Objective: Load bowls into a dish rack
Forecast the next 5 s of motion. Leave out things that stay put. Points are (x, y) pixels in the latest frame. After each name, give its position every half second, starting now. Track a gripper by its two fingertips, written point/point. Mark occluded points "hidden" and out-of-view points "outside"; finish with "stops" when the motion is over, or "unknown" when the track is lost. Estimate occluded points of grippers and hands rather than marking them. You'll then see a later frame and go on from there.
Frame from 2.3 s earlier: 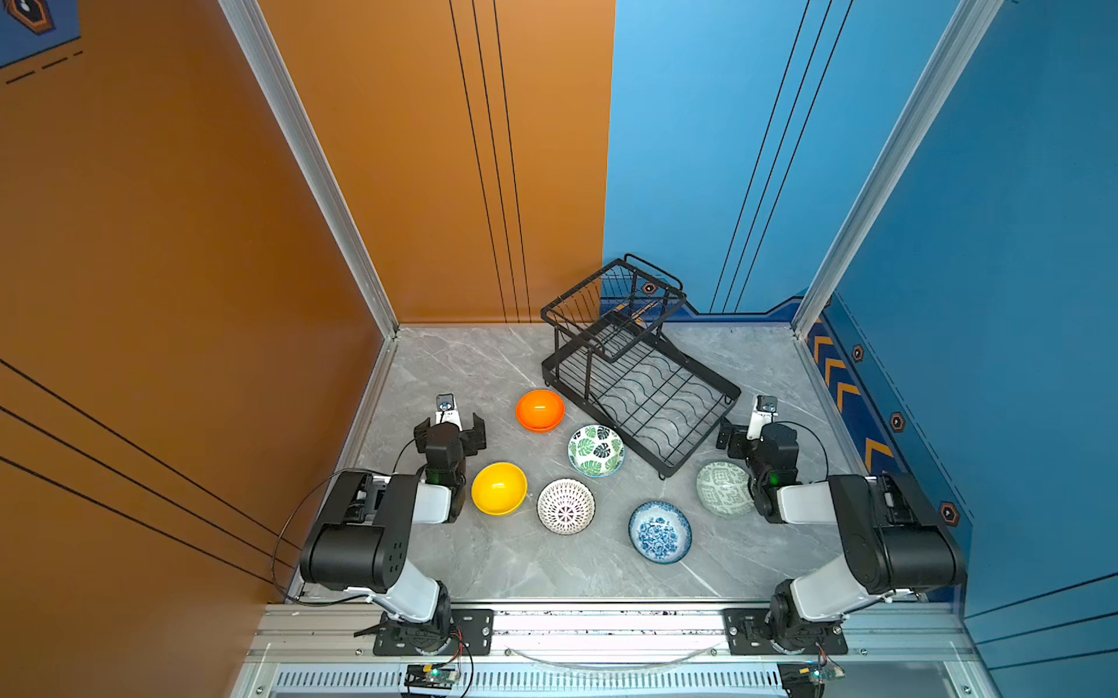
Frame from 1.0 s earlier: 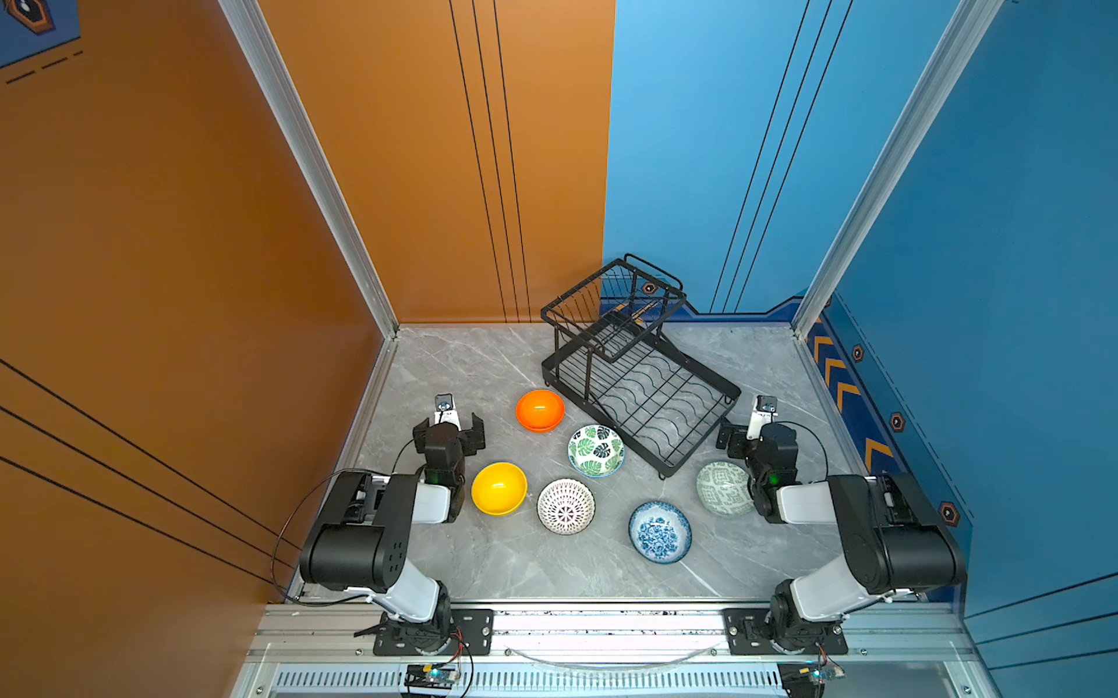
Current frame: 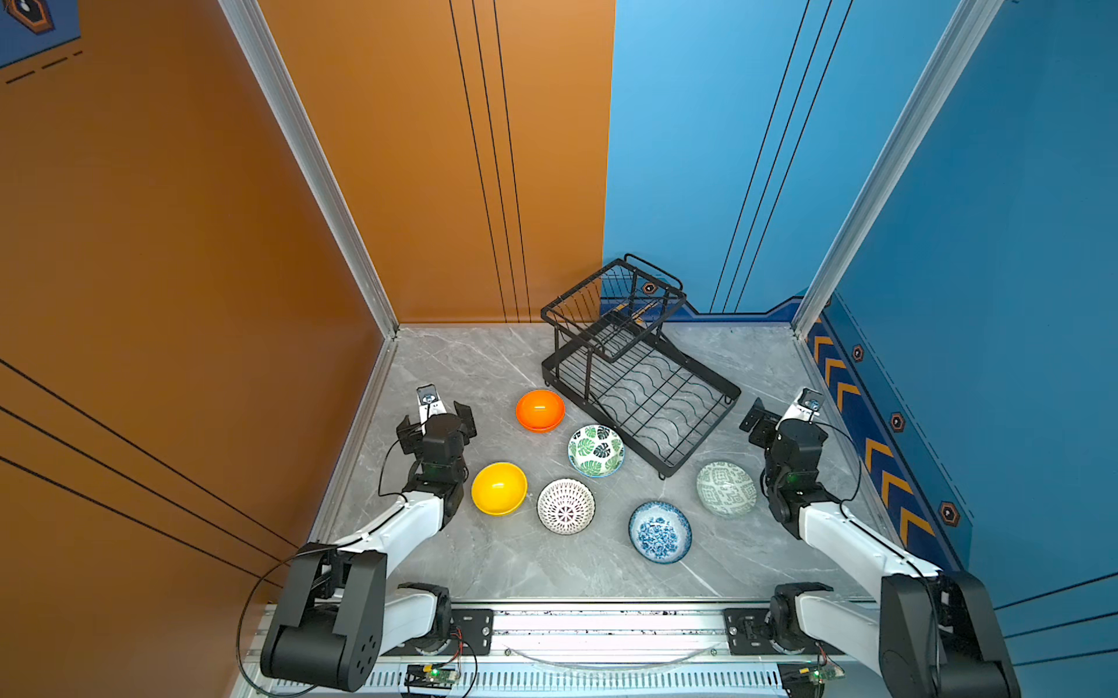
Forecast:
pale green patterned bowl: (727, 489) (727, 489) (727, 489) (727, 489) (726, 488) (722, 487) (720, 480) (741, 459) (720, 409) (698, 374) (681, 366)
robot's left gripper: (410, 418)/(455, 405) (473, 389)/(520, 382) (554, 401)/(600, 411) (575, 412)/(619, 421) (582, 413)/(625, 423) (585, 415)/(628, 425) (587, 416)/(630, 427) (594, 411)/(637, 421) (604, 404)/(643, 406) (584, 399)/(619, 391) (576, 395)/(610, 385)
robot's right gripper: (759, 400)/(804, 419) (737, 384)/(780, 399) (733, 441)/(777, 459) (738, 479)/(775, 501) (731, 485)/(754, 500) (739, 488)/(750, 495) (746, 489)/(747, 490) (772, 466)/(774, 467) (759, 376)/(761, 376) (713, 350)/(715, 350) (692, 352)/(693, 351)

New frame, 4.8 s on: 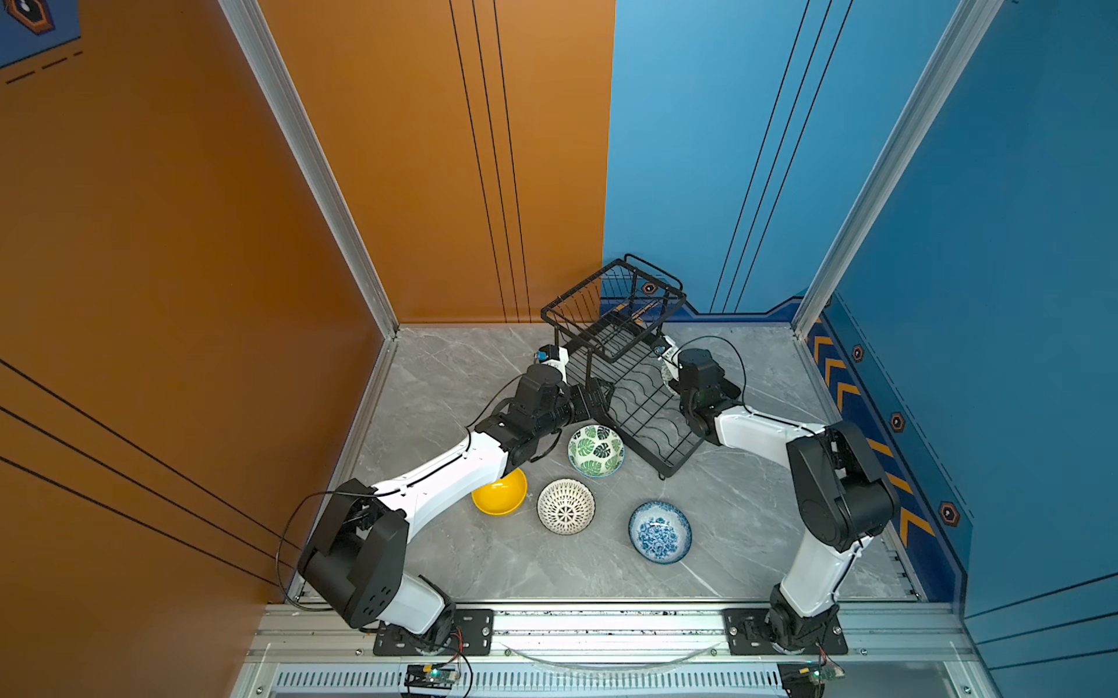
pale green patterned bowl: (685, 368) (677, 363) (672, 357) (667, 352) (668, 351) (671, 351) (671, 351) (671, 351) (672, 353) (683, 359) (702, 377)
robot's left gripper: (578, 396)/(613, 386) (575, 396)/(608, 385) (575, 398)/(609, 387) (575, 402)/(609, 391) (577, 395)/(610, 384) (571, 391)/(604, 379) (569, 398)/(600, 387) (567, 399)/(599, 387) (559, 388)/(590, 377) (548, 320)/(580, 305) (557, 313)/(593, 301)
robot's right gripper: (696, 357)/(697, 356) (686, 350)/(687, 349) (678, 342)/(679, 341) (678, 339)/(679, 338) (682, 336)/(683, 335) (686, 335)/(686, 335) (682, 337)/(683, 336) (682, 338)/(682, 337) (686, 343)/(687, 342) (686, 345)/(687, 344) (744, 341)/(745, 341)

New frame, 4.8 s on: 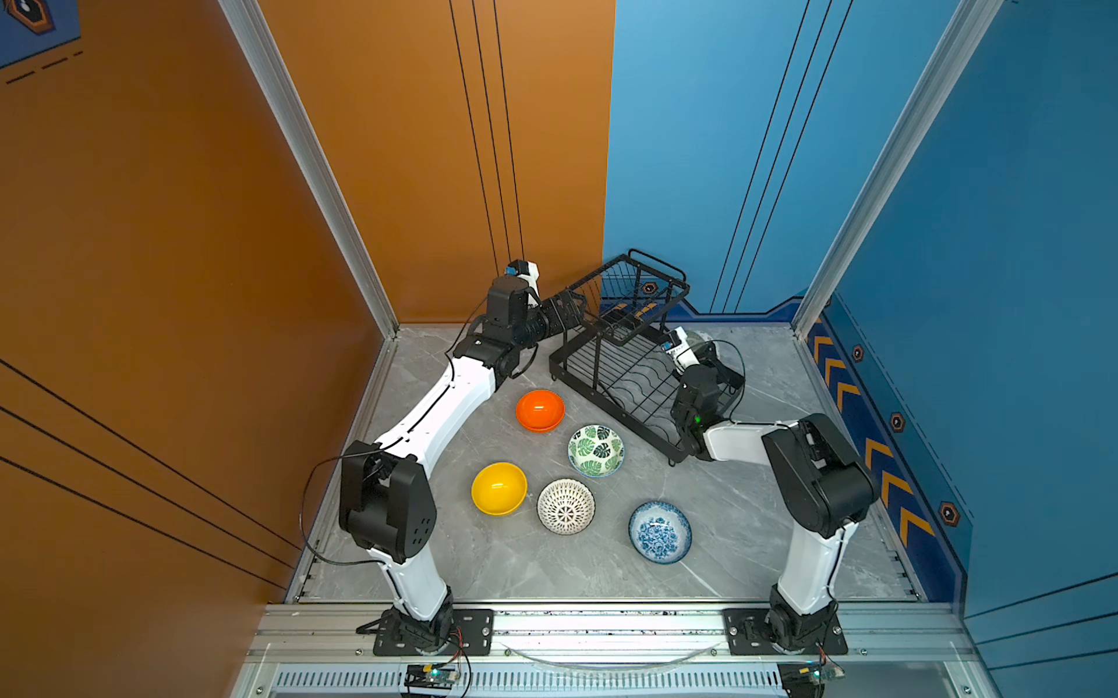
pale green patterned bowl: (695, 363) (712, 399) (729, 435) (743, 464) stops
robot's left gripper: (553, 313)/(587, 300) (567, 308)/(604, 298) (565, 309)/(605, 301) (563, 313)/(603, 307) (567, 310)/(608, 306) (575, 313)/(612, 306) (577, 316)/(605, 305) (583, 310)/(604, 299) (595, 309)/(601, 304) (601, 309)/(604, 306) (594, 314)/(596, 311)
robot's right gripper: (712, 344)/(713, 343) (814, 373)/(816, 374) (791, 460)/(793, 461) (770, 472)/(771, 473) (758, 467)/(777, 477) (752, 448)/(796, 472) (766, 400)/(811, 424) (750, 391)/(793, 413) (731, 358)/(765, 382) (710, 309)/(730, 338) (688, 295)/(706, 322)

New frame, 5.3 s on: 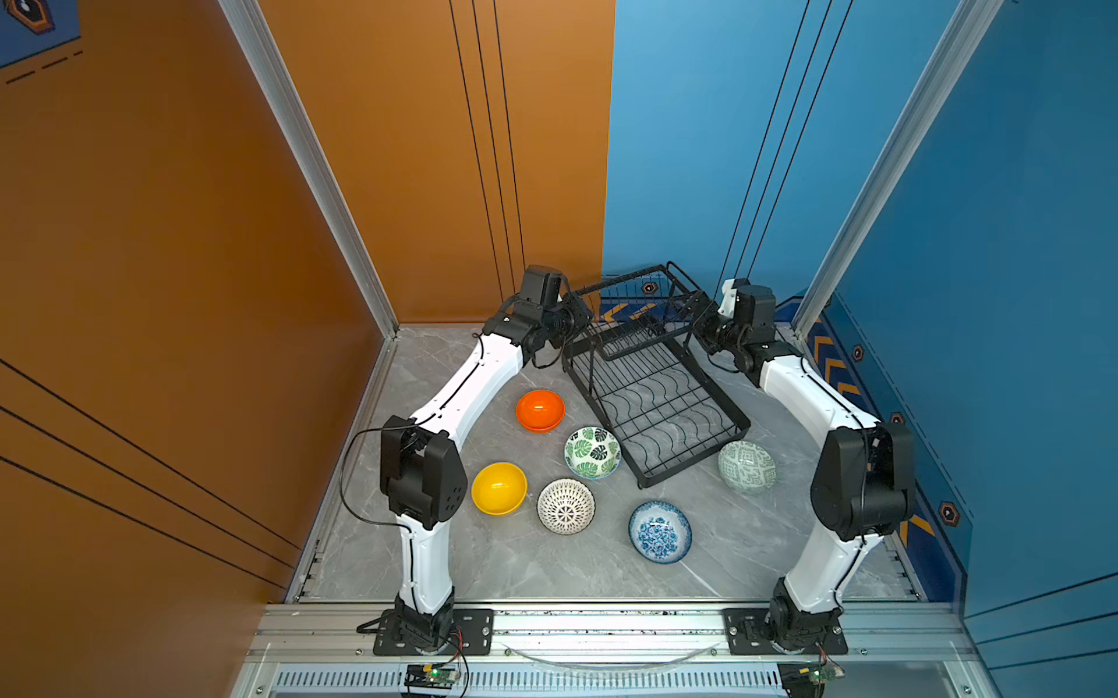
pale green patterned bowl: (746, 466) (746, 466) (746, 466) (746, 466) (746, 466) (745, 465) (745, 464) (746, 463) (751, 455) (751, 429) (711, 389)
robot's left gripper: (591, 318)/(594, 314) (576, 315)/(610, 297) (542, 322)/(580, 308) (584, 383)/(622, 382) (585, 390)/(621, 389) (592, 396)/(626, 394) (594, 392)/(629, 391) (609, 401)/(644, 401) (615, 400)/(650, 402) (612, 396)/(646, 396) (590, 390)/(621, 383)
robot's right gripper: (672, 299)/(691, 325) (697, 301)/(721, 325) (732, 370)/(773, 391) (753, 450)/(794, 474) (757, 480)/(787, 500) (764, 477)/(773, 483) (766, 472)/(775, 477) (765, 471)/(773, 476) (770, 472)/(773, 473) (793, 434)/(797, 434) (736, 385)/(738, 384)

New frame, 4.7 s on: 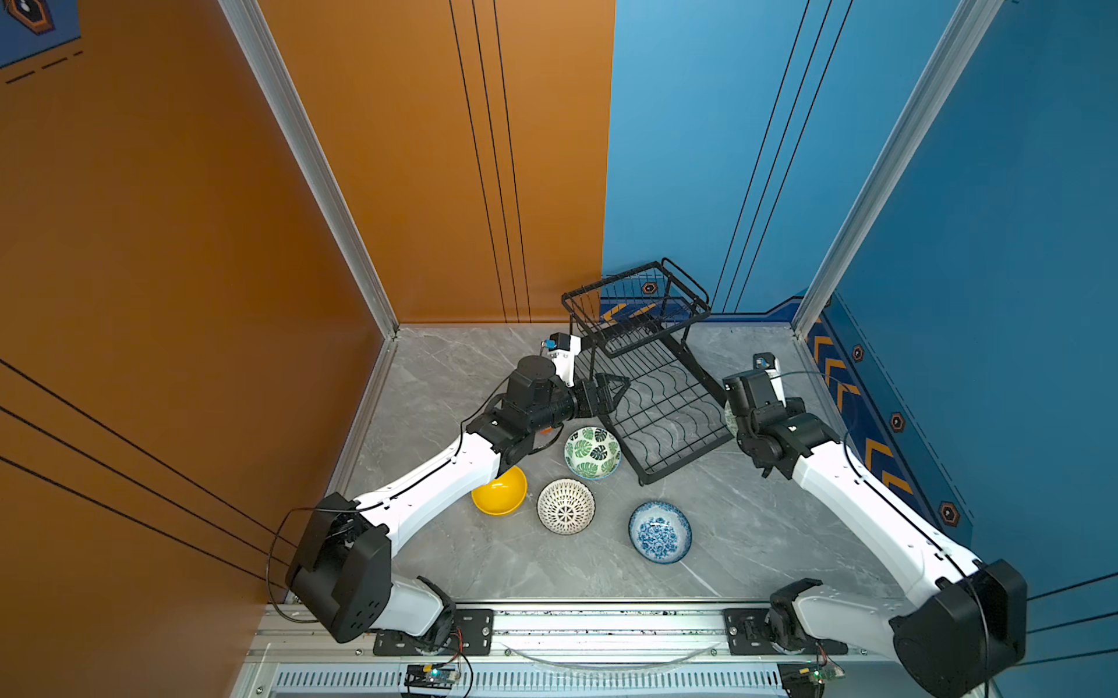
pale green patterned bowl: (744, 414) (688, 373) (680, 369) stops
robot's right gripper: (781, 407)/(784, 407) (721, 374)/(723, 372) (697, 366)/(699, 365) (695, 355)/(696, 353) (691, 349)/(692, 348) (688, 347)/(689, 346) (686, 349)/(687, 348) stops

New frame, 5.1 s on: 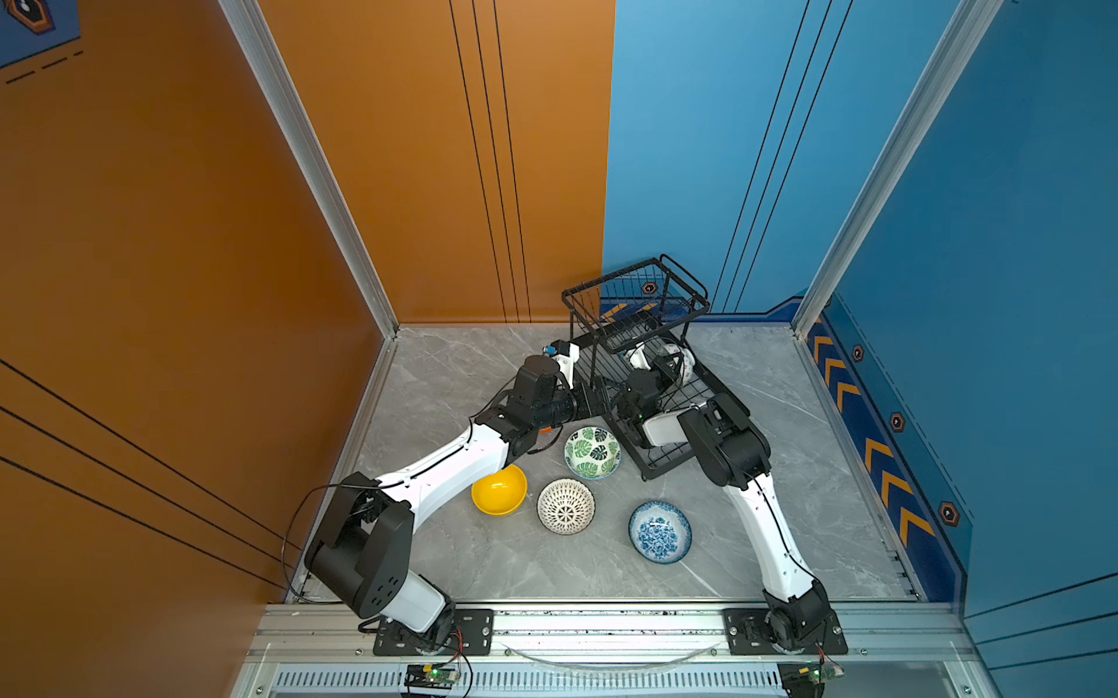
robot's left gripper: (593, 397)/(625, 389) (596, 398)/(628, 390) (599, 397)/(631, 390) (603, 396)/(637, 390) (605, 398)/(639, 392) (589, 394)/(625, 388) (509, 409)/(551, 396) (467, 451)/(511, 436) (454, 489)/(493, 479) (465, 497)/(486, 492) (478, 499)/(482, 498)
robot's right gripper: (681, 356)/(682, 354) (682, 363)/(685, 360) (687, 369)/(692, 364) (688, 372)/(696, 365) (689, 377)/(699, 367) (696, 388)/(718, 374) (706, 388)/(752, 382) (663, 401)/(712, 389) (634, 416)/(677, 404) stops

